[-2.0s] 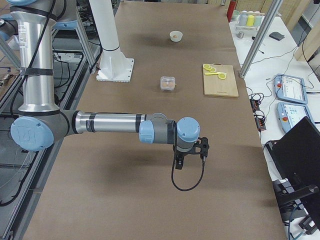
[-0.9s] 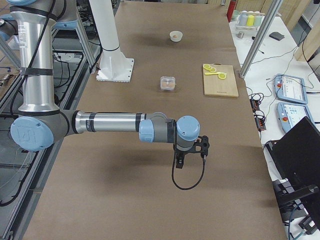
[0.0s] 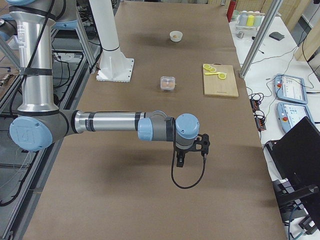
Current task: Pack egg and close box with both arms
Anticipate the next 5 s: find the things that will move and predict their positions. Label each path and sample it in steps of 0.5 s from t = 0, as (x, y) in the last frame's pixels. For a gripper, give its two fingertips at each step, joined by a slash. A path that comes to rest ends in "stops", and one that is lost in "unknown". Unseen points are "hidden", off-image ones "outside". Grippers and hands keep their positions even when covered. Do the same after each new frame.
robot's left gripper: outside outside outside outside outside (183, 8)/(183, 12) (178, 21)/(178, 26) (177, 27)/(178, 32) (178, 30)/(178, 35) (177, 32)/(177, 37) (176, 34)/(176, 38)

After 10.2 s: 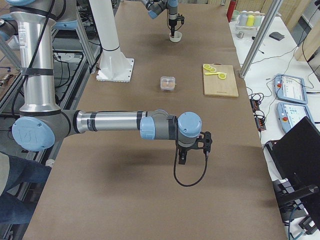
brown egg: (173, 37) (173, 36) (174, 36) (176, 35) (181, 35) (178, 47) (172, 61) (170, 69) (168, 75) (167, 77) (166, 80)
robot's left gripper: (173, 37)/(173, 40) (173, 37)/(173, 40) (173, 35)/(173, 39) (176, 32)/(177, 35) (182, 33)/(183, 35) (179, 46)/(181, 46) (171, 64)/(174, 63) (170, 73)/(172, 72) (168, 76)/(170, 76) stops

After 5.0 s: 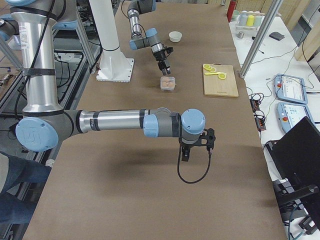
robot's left gripper: (166, 77)/(169, 76) (167, 76)/(171, 74) (176, 69)/(181, 67) (185, 53)/(191, 51) (187, 44)/(193, 43) stops
robot's right gripper: (186, 139)/(185, 156) (186, 139)/(185, 156) (189, 135)/(188, 153) (197, 109)/(198, 126) (192, 91)/(193, 105) (180, 88)/(181, 100) (174, 91)/(175, 96) (170, 90)/(170, 90) (168, 84)/(168, 84) (167, 72)/(167, 72) (172, 66)/(172, 66)

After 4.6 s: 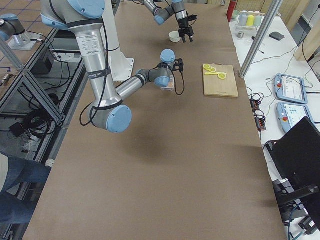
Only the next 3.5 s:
robot's left gripper: (185, 44)/(191, 43) (185, 43)/(191, 42) (189, 34)/(192, 35) (187, 15)/(188, 19) (184, 1)/(182, 5) outside/(178, 2) outside/(176, 3) outside/(176, 2)
robot's right gripper: (168, 70)/(168, 70) (175, 66)/(175, 68) (195, 77)/(195, 89) (200, 111)/(202, 124) (192, 145)/(193, 160) (185, 155)/(186, 172) (185, 154)/(186, 171) (187, 152)/(188, 168)

